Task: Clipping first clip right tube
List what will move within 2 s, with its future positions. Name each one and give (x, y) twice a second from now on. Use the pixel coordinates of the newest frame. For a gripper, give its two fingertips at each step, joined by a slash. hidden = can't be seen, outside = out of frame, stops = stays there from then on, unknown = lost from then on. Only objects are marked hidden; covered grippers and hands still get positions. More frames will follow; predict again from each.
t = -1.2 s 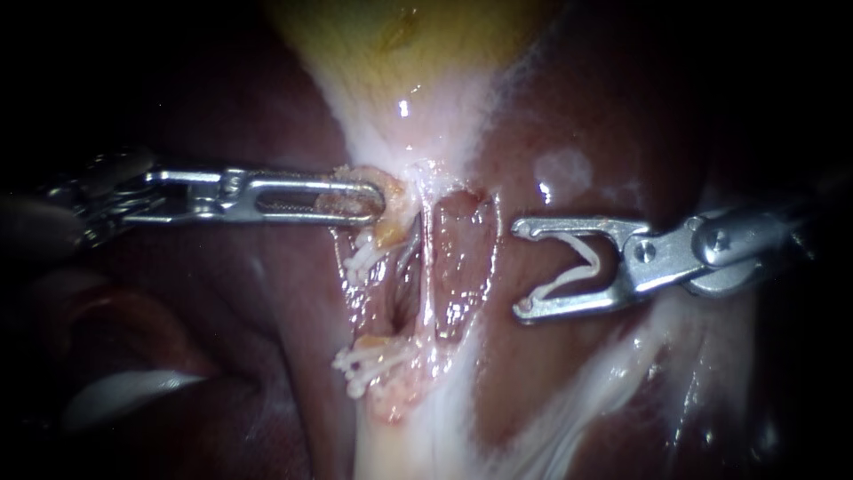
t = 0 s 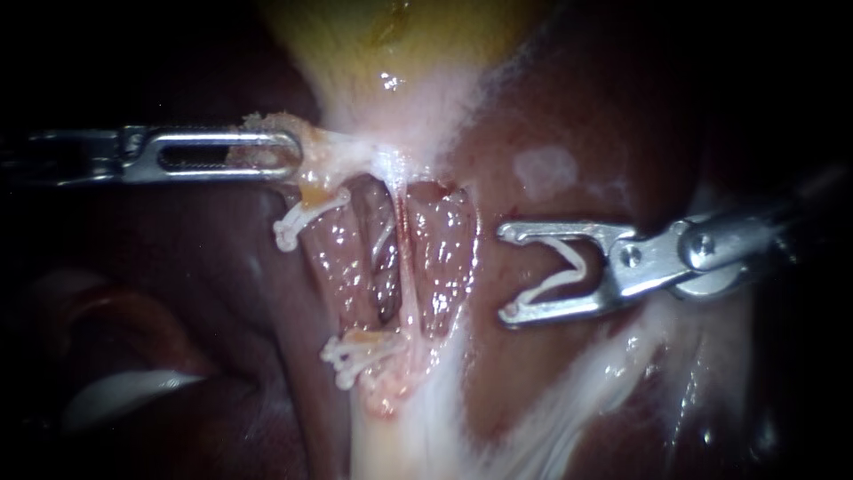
white surgical clip: (550, 271) (489, 271) (444, 280) (429, 306) (417, 324)
right gripper: (501, 232)/(503, 319) (447, 236)/(441, 317) (408, 250)/(396, 324) (392, 278)/(379, 348) (369, 303)/(372, 364)

